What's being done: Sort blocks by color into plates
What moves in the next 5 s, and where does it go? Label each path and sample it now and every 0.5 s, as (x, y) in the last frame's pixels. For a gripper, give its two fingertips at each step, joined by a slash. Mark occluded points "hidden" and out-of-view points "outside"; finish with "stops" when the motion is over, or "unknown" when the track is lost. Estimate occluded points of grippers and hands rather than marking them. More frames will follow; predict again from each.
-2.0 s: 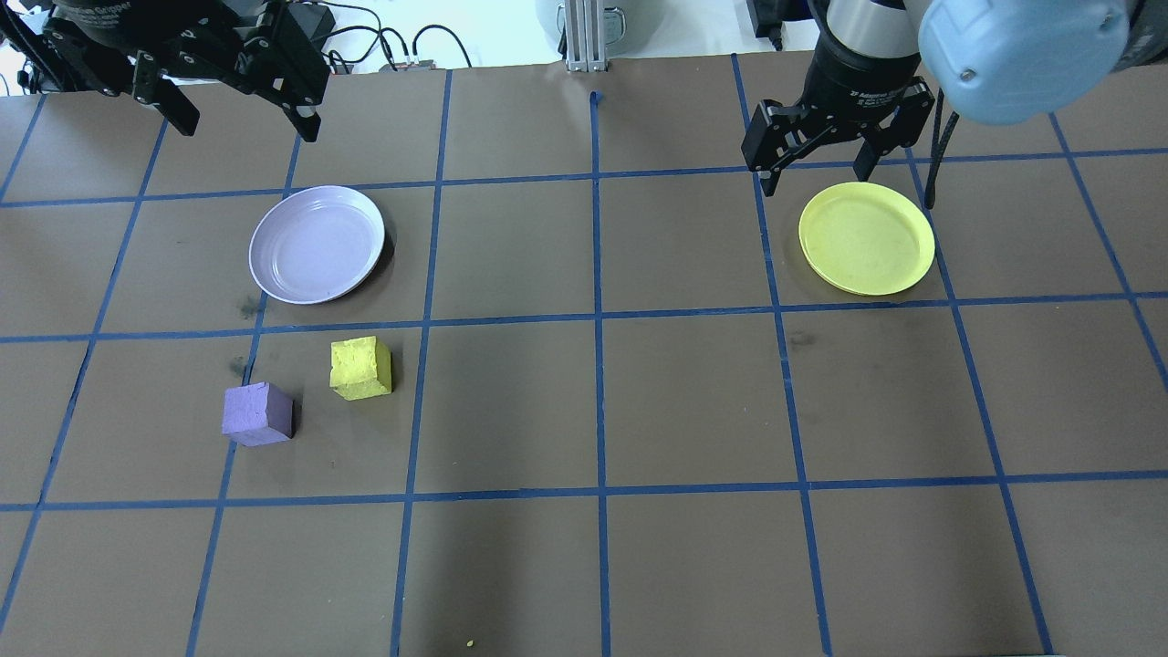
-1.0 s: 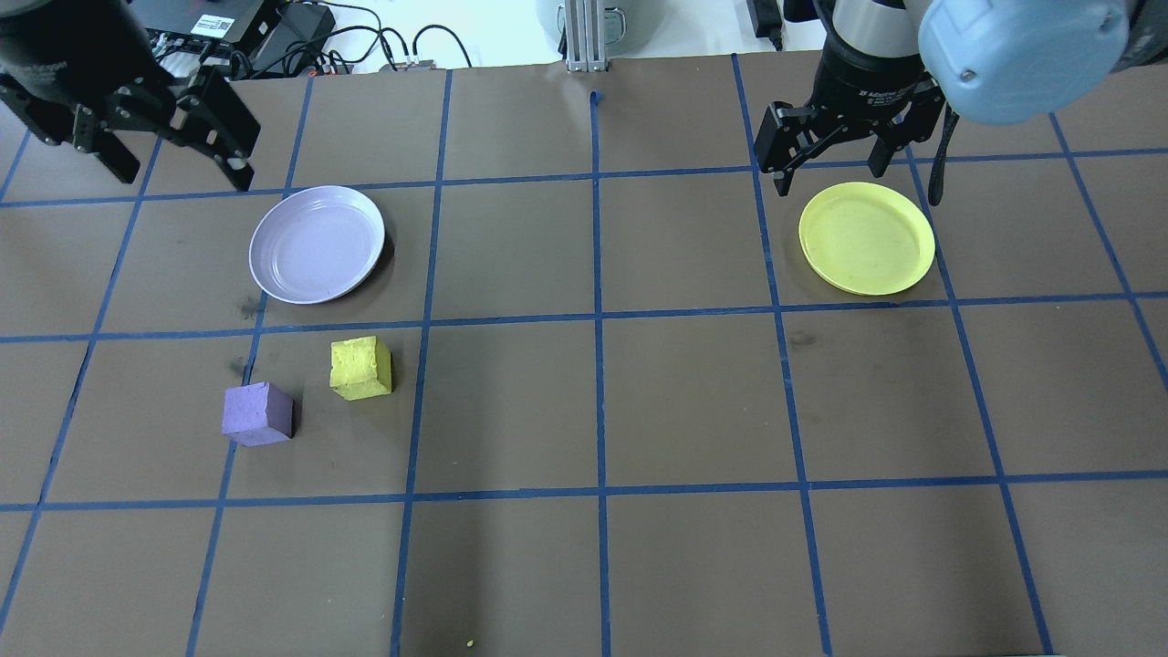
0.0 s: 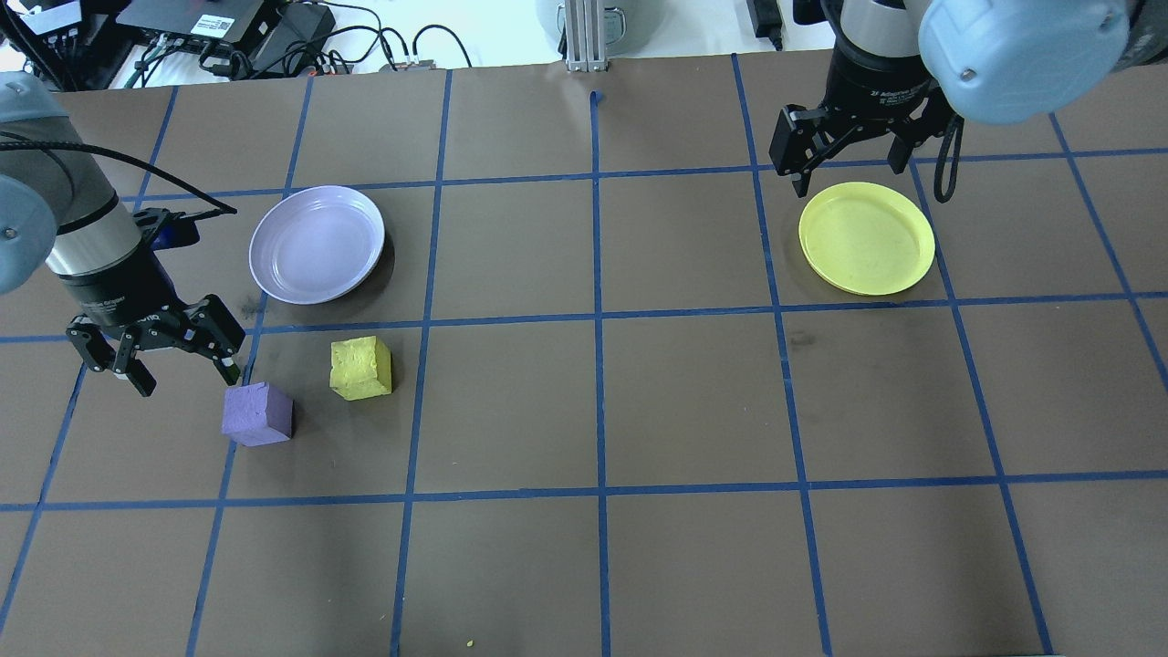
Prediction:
purple block: (257, 414) (257, 414) (257, 414) (257, 414) (257, 414) (259, 410) (242, 387) (236, 319) (263, 255) (297, 238) (307, 234)
robot's left gripper: (150, 389)/(230, 380) (167, 390)/(243, 378) (192, 386)/(263, 374) (214, 404)/(282, 391) (240, 413)/(274, 408) (238, 402)/(269, 399) (222, 395)/(260, 394) (199, 310)/(237, 308) (239, 235)/(279, 236) (237, 222)/(294, 223) (225, 205)/(286, 205)

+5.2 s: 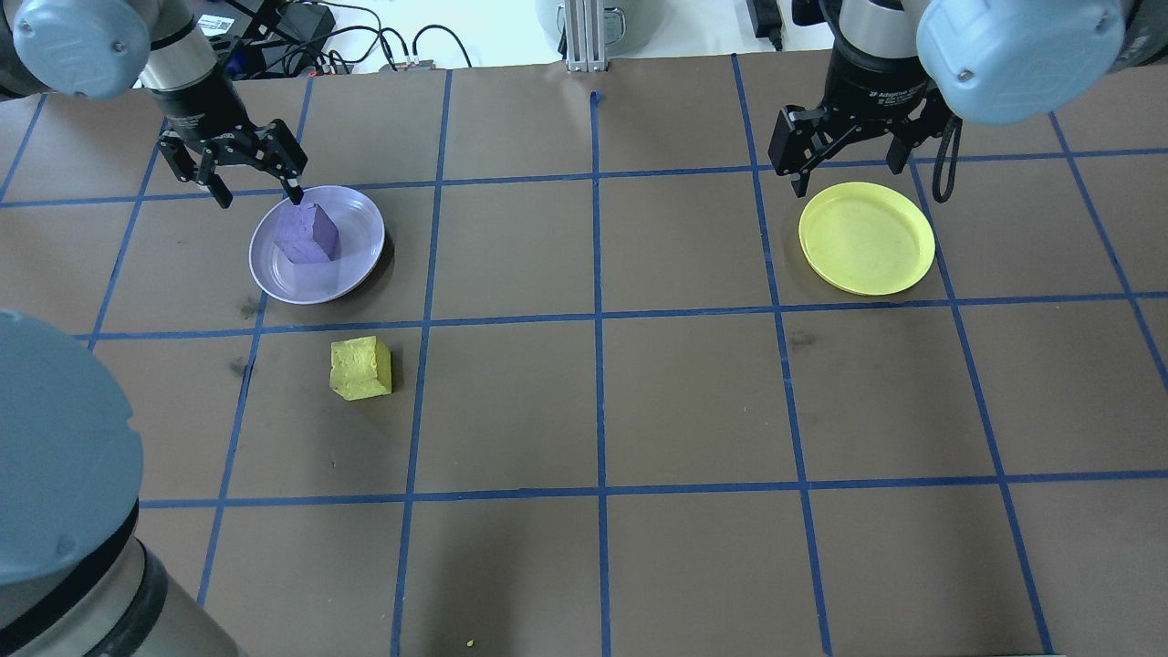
yellow block: (361, 367) (361, 367) (361, 367) (361, 367) (361, 367) (361, 367) (358, 368) (392, 361) (507, 357) (599, 370) (660, 383)
robot's left gripper: (231, 202)/(298, 200) (293, 283)/(358, 279) (281, 322)/(347, 317) (286, 306)/(352, 295) (295, 304)/(361, 289) (310, 356)/(374, 340) (343, 374)/(367, 367) (369, 364)/(396, 358) (492, 353)/(521, 346) (605, 377)/(637, 369) (633, 393)/(689, 381)

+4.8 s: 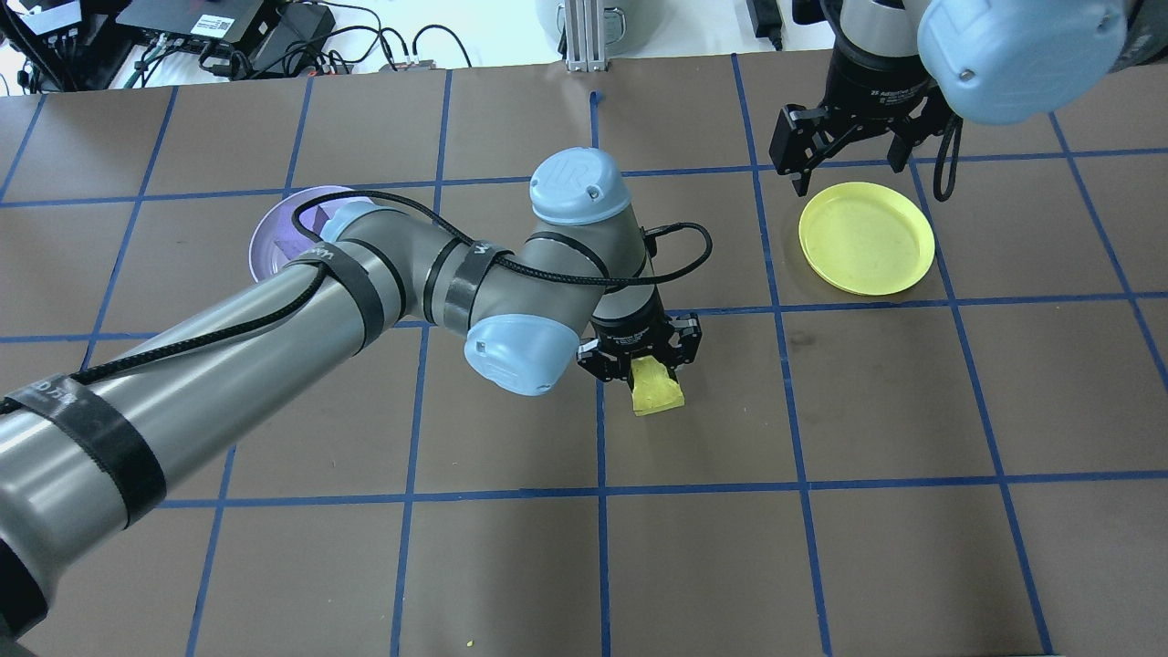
robot's left gripper: (630, 390)/(680, 380) (637, 395)/(708, 378) (622, 356)/(696, 344) (433, 258)/(509, 246) (218, 141)/(312, 132) (204, 53)/(316, 53) (284, 81)/(380, 80) (314, 123)/(406, 120) (281, 149)/(377, 154) (250, 145)/(351, 153) (259, 152)/(359, 158)
robot's right gripper: (802, 188)/(892, 167) (826, 181)/(916, 152) (831, 181)/(922, 151) (800, 198)/(886, 168) (703, 261)/(771, 223) (627, 332)/(683, 288) (631, 392)/(680, 345) (632, 400)/(679, 353) (632, 398)/(677, 351) (632, 400)/(677, 352) (635, 388)/(680, 339)

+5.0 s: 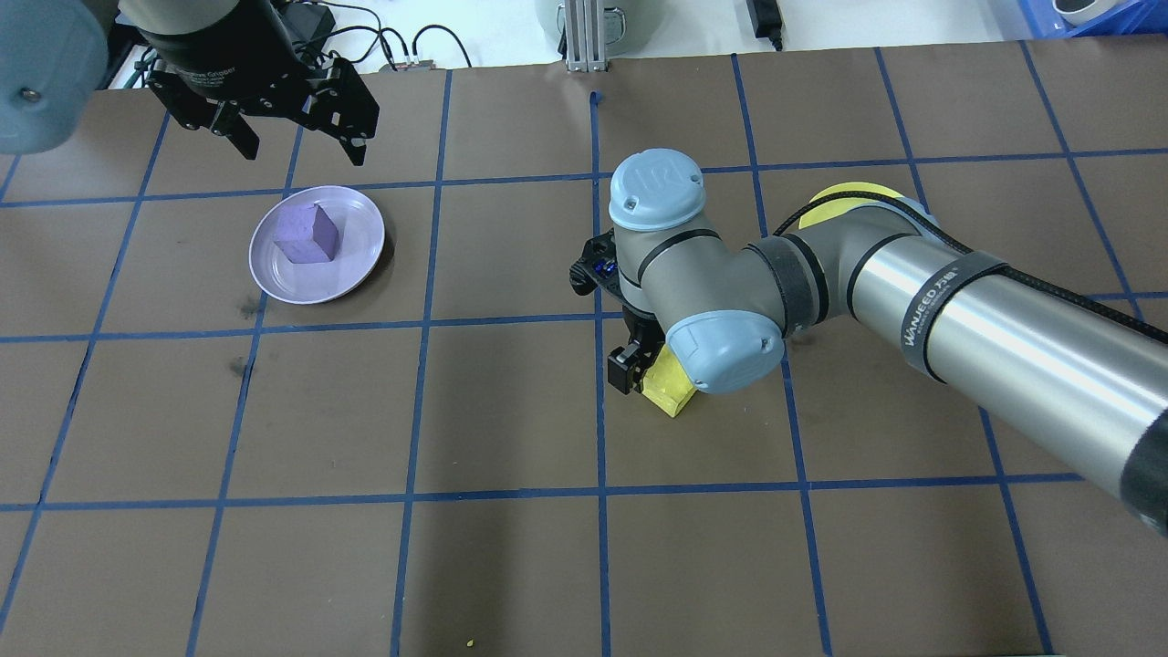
yellow block: (672, 378) (674, 383) (675, 388) (676, 374) (720, 305) (801, 240) (881, 212) (879, 217) (860, 219) stops
robot's right gripper: (634, 388)/(679, 339) (638, 406)/(683, 357) (650, 418)/(681, 382) (661, 384)/(661, 384) (690, 312)/(690, 312) (827, 215)/(827, 215) (878, 210)/(878, 209) (848, 227)/(903, 194) (855, 207)/(912, 173) (862, 190)/(935, 166) (891, 204)/(988, 205)

